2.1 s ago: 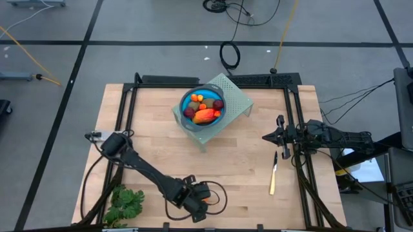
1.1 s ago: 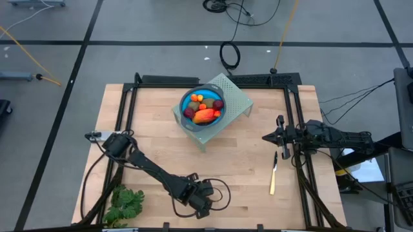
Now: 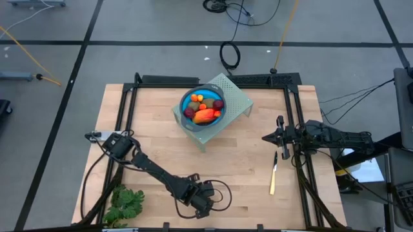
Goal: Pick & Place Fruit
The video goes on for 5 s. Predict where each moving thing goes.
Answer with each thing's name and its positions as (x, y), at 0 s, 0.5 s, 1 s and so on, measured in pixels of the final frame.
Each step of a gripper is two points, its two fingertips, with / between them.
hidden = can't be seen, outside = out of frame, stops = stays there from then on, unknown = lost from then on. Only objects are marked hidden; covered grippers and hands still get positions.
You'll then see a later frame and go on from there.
small orange fruit: hidden hidden hidden hidden hidden (207, 170) hidden hidden (221, 150) (220, 133) (215, 118)
robot's left gripper: (203, 193)/(205, 200) (203, 194)/(204, 198) (205, 187)/(206, 191) (205, 178)/(206, 182) (205, 176)/(206, 180) (207, 170)/(211, 173) (207, 173)/(211, 174) (211, 167)/(215, 169) (223, 149)/(226, 153) (222, 130)/(225, 136) (215, 113)/(218, 118)

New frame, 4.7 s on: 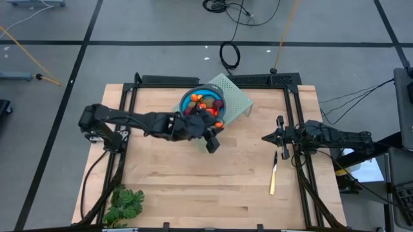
small orange fruit: (219, 124) (212, 114) (206, 105) (202, 100) stops
robot's left gripper: (220, 123)/(223, 128) (212, 109)/(215, 115) (206, 103)/(209, 108) (201, 97)/(204, 102) (199, 97)/(201, 102) (199, 97)/(202, 102) (199, 97)/(202, 102) (200, 98)/(202, 103) (199, 98)/(202, 104) (199, 96)/(203, 104) (196, 92)/(200, 98)

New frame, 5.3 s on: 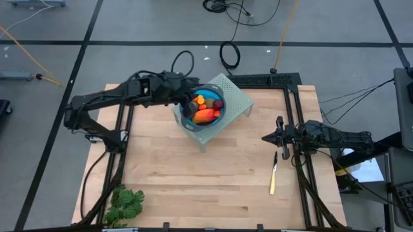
robot's left gripper: (196, 91)/(198, 94) (197, 96)/(197, 96) (196, 108)/(196, 109) (197, 121)/(197, 121) (195, 125)/(195, 125) (187, 123)/(187, 123) (173, 123)/(173, 123) (163, 123)/(163, 123) (159, 126)/(159, 126) (158, 130)/(158, 130) (157, 132)/(157, 132)

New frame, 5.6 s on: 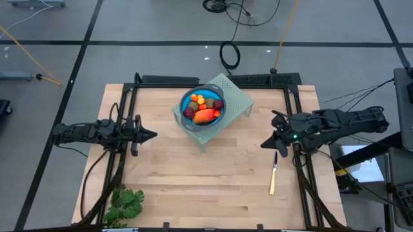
robot's right gripper: (261, 146)/(261, 146) (262, 156)/(262, 156) (268, 169)/(268, 169) (274, 179)/(274, 179) (279, 182)/(279, 182) (279, 182)/(279, 182) (278, 182)/(281, 182) stops

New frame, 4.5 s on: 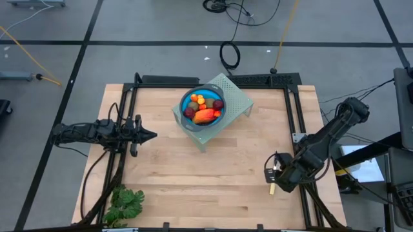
robot's right gripper: (276, 183)/(281, 183) (276, 182)/(280, 182) (273, 180)/(277, 180) (274, 179)/(278, 179) (273, 180)/(278, 180) (273, 179)/(278, 179) (270, 178)/(278, 178) stops

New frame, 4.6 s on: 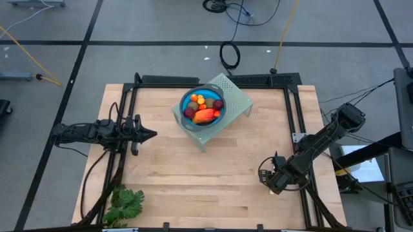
knife with cream handle: (274, 173) (274, 173) (274, 173) (274, 173) (275, 173) (272, 173) (268, 168) (261, 155) (258, 140) (260, 121) (261, 108)
robot's right gripper: (268, 181)/(278, 182) (268, 180)/(277, 180) (268, 181)/(277, 181) (272, 181)/(275, 181) (272, 181)/(275, 181) (272, 181)/(274, 181) (266, 177)/(269, 178) (257, 163)/(258, 164) (254, 151)/(255, 151) (255, 130)/(256, 130) (257, 117)/(258, 116)

